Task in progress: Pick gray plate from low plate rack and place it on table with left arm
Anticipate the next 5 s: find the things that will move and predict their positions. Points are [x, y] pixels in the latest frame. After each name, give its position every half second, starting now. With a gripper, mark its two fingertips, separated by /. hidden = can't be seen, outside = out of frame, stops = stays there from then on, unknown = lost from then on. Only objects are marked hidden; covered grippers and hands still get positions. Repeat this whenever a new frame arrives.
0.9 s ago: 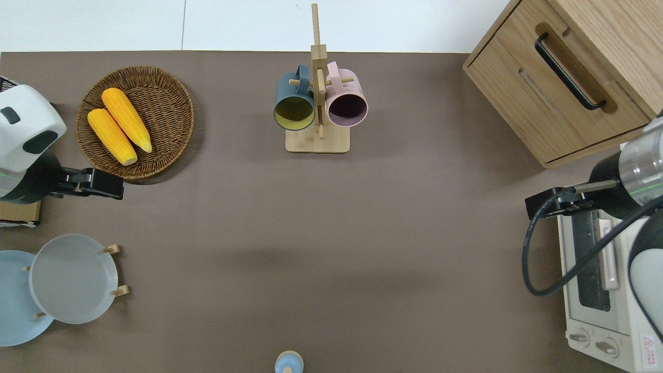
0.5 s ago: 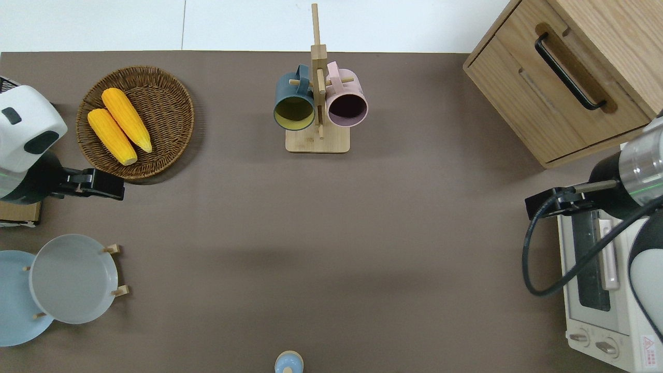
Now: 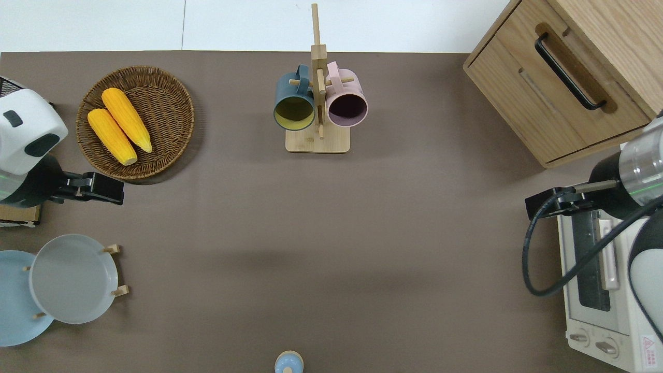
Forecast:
left gripper: [124, 184]/[123, 203] [118, 202]/[117, 220] [119, 227]/[118, 242] [108, 242]/[107, 256] [89, 250]/[88, 263] [70, 257]/[69, 270] [65, 264]/[65, 276] [55, 267]/[57, 274] [54, 267]/[56, 273] [48, 267]/[49, 272] [39, 267]/[40, 272]

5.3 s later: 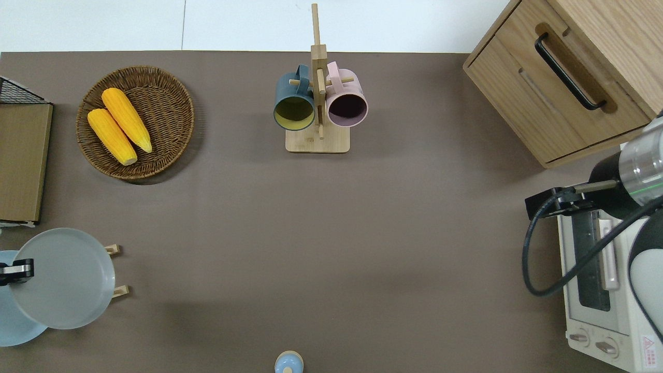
gray plate: [62, 279] [105, 271] [148, 264] [180, 259] [189, 257] [194, 257] [198, 258] stops
left gripper: [33, 266]/[34, 271] [76, 259]/[76, 264] [118, 252]/[118, 257] [150, 247]/[150, 252] [161, 247]/[162, 252] [167, 248]/[168, 252] [172, 248]/[172, 252] [176, 249]/[176, 253] [161, 239]/[162, 245] [138, 225]/[140, 234] [120, 214]/[121, 226]

